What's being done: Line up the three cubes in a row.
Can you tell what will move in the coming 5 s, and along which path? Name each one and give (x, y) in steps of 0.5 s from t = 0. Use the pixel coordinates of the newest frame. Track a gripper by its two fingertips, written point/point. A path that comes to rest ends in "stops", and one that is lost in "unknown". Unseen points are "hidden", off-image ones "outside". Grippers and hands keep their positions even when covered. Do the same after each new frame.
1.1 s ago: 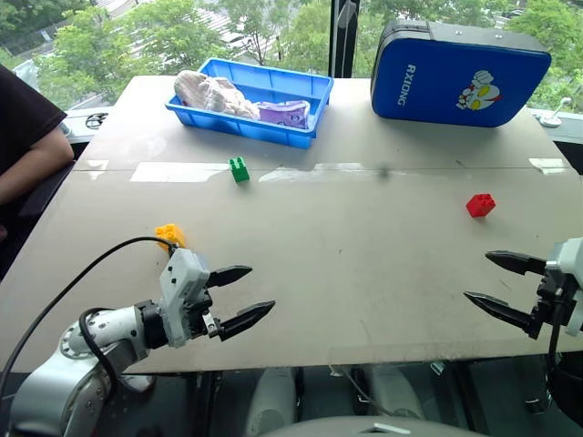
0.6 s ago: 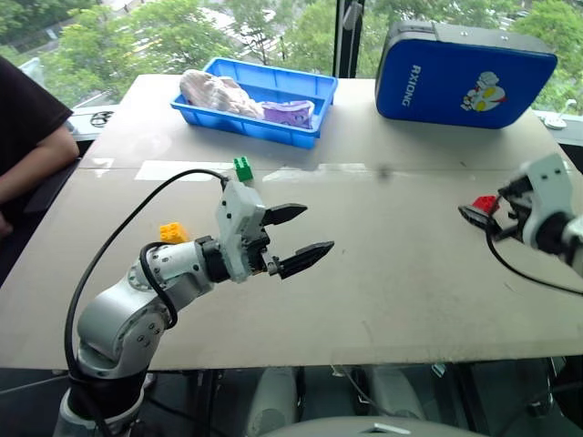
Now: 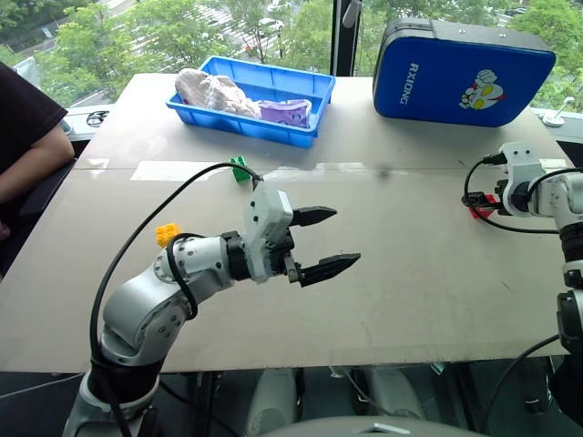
red toy brick: (481, 205) (434, 215) (375, 228) (377, 230) stops
green toy brick: (240, 169) (240, 169) (240, 169) (240, 169) (240, 169) (240, 169) hidden (279, 175) (306, 203) (326, 226) (328, 229)
left gripper: (337, 212)/(361, 255) (318, 232)/(340, 275) (296, 254)/(316, 298) (272, 226)/(288, 254) (247, 187)/(257, 194) (236, 163)/(246, 157) (238, 165)/(257, 161) (261, 171)/(278, 172) (306, 196)/(316, 212) (328, 217)/(333, 238) (329, 220)/(334, 240)
right gripper: (477, 193)/(462, 200) (431, 205)/(424, 218) (372, 216)/(373, 239) (376, 201)/(369, 234) (379, 181)/(363, 225) (397, 168)/(369, 219) (428, 174)/(397, 223) (440, 189)/(411, 238) (450, 220)/(425, 272) (456, 242)/(432, 296) (456, 244)/(432, 298)

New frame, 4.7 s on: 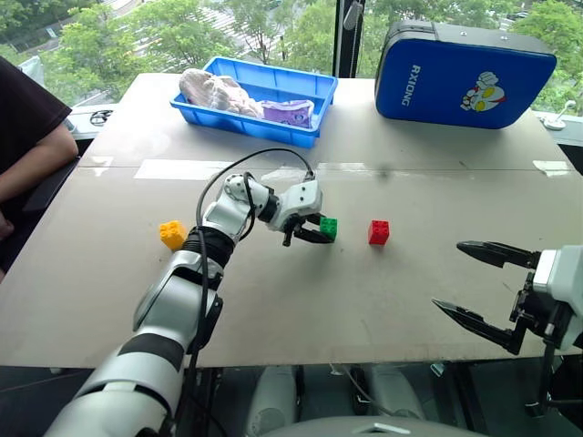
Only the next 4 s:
yellow toy brick: (171, 237) (171, 237) (171, 237) (171, 237) (194, 229) (222, 220) (258, 218) (269, 222) (280, 225)
left gripper: (329, 220)/(333, 240) (330, 219)/(334, 239) (305, 194)/(312, 226) (172, 217)/(201, 213) (174, 217)/(203, 212) (210, 212)/(234, 214) (256, 211)/(270, 227) (269, 213)/(278, 231) (282, 215)/(286, 235)
right gripper: (456, 245)/(432, 300) (456, 243)/(432, 298) (450, 239)/(427, 295) (412, 233)/(399, 291) (407, 233)/(395, 291) (410, 234)/(397, 292) (417, 232)/(401, 290) (422, 238)/(402, 295) (427, 243)/(403, 300)

